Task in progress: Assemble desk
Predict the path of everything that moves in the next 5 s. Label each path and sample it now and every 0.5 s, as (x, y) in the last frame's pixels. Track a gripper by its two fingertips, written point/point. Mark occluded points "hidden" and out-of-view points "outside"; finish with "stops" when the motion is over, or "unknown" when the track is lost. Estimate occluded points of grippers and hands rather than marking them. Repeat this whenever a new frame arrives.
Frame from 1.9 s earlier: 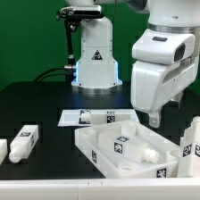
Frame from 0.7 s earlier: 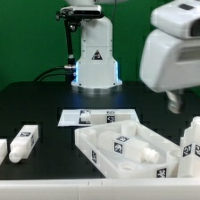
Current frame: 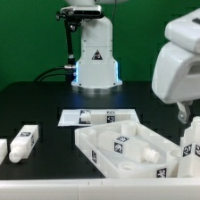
white desk leg: (192, 151) (192, 151) (192, 151) (190, 141) (187, 128) (187, 120) (174, 96) (168, 96) (166, 101) (170, 109) (172, 114)
gripper: (189, 120)/outside (188, 139)/outside (184, 148)/outside (179, 150)/(198, 145) (177, 140)/(192, 137) (178, 117)/(192, 115) (166, 91)/(181, 91) (164, 92)/(178, 93) (159, 96)/(172, 97) (165, 103)/(178, 103) (167, 111)/(178, 110)

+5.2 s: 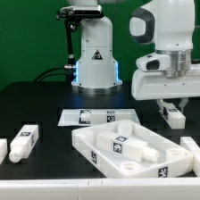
white desk top: (130, 150) (130, 150) (130, 150) (130, 150) (130, 150) (130, 150) (130, 150) (130, 150) (130, 150) (129, 150) (125, 149)
gripper: (166, 114)/(177, 113) (165, 117)/(176, 116) (160, 115)/(177, 114) (147, 100)/(173, 97) (134, 104)/(162, 101) (129, 104)/(158, 104) (110, 110)/(136, 112) (103, 116)/(125, 120) (94, 129)/(115, 135) (101, 131)/(107, 133) (86, 133)/(89, 134)

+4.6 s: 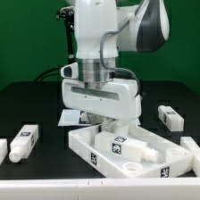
white desk top: (129, 150) (124, 149) (129, 147) (133, 151) (136, 159) (137, 162) stops
white desk leg: (124, 147) (121, 145) (128, 141) (132, 144) (134, 153) (136, 157) (137, 159) (137, 159) (137, 159) (136, 158) (134, 157)
gripper: (100, 132)/(105, 133) (81, 135)/(84, 135) (76, 136)/(80, 137) (74, 147)/(78, 147) (73, 156)/(77, 156) (73, 162)/(77, 162) (73, 164)/(77, 164) (65, 153)/(83, 153) (84, 142)/(116, 147) (105, 145)/(131, 154) (111, 152)/(135, 162)

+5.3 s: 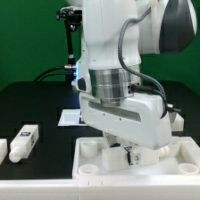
white desk leg: (133, 157) (121, 146) (106, 132) (86, 116) (73, 110) (57, 113) (53, 122) (56, 126) stops
gripper: (113, 153)/(136, 163) (116, 150)/(127, 154) (93, 128)/(108, 128) (83, 123)/(99, 121) (68, 112)/(83, 110) (51, 115)/(64, 114) (46, 123)/(58, 122) (47, 128)/(62, 127) (73, 110)/(103, 108) (89, 111)/(119, 108) (137, 105)/(166, 104)

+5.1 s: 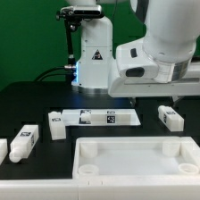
white desk leg: (171, 118) (171, 118) (171, 118) (171, 118) (171, 119) (169, 117) (168, 106) (176, 94) (188, 83) (192, 87) (191, 84)
gripper: (138, 106)/(167, 104) (157, 108)/(185, 106) (170, 108)/(197, 105) (162, 116)/(189, 114) (157, 120)/(182, 119) (159, 121)/(178, 121) (164, 103)/(176, 102) (173, 99)/(186, 98) (184, 82)/(198, 81) (188, 76)/outside (181, 68)/(198, 66)

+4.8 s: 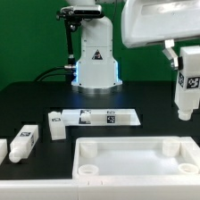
white desk leg: (190, 82) (192, 88) (192, 94) (189, 122) (189, 128) (188, 133) (190, 137) stops
gripper: (182, 68)/(198, 66) (185, 72)/outside (187, 74)/outside (183, 104)/outside (186, 113)/outside (183, 117)/(198, 116) (185, 122)/outside (182, 116)/outside (181, 121)/outside (183, 120)/outside (182, 121)/outside

